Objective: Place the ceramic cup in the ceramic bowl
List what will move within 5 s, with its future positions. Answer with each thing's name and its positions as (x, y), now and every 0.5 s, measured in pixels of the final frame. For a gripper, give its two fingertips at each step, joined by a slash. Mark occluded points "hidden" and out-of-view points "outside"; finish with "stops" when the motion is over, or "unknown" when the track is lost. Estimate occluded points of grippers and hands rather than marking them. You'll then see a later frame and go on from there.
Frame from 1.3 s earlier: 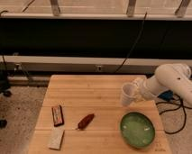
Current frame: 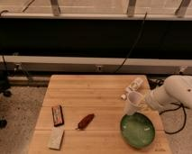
white ceramic cup: (134, 103) (135, 105) (135, 107) (135, 109) (136, 112) (136, 112) (136, 113) (136, 114) (136, 114) stops
robot gripper with yellow fingers: (138, 102)/(138, 106) (140, 105)/(140, 108) (140, 107)/(139, 110) (141, 110)/(140, 113) (142, 113)/(141, 116) (141, 114)/(141, 117) (141, 115)/(141, 118) (141, 115)/(140, 119) (141, 116)/(140, 120) stops

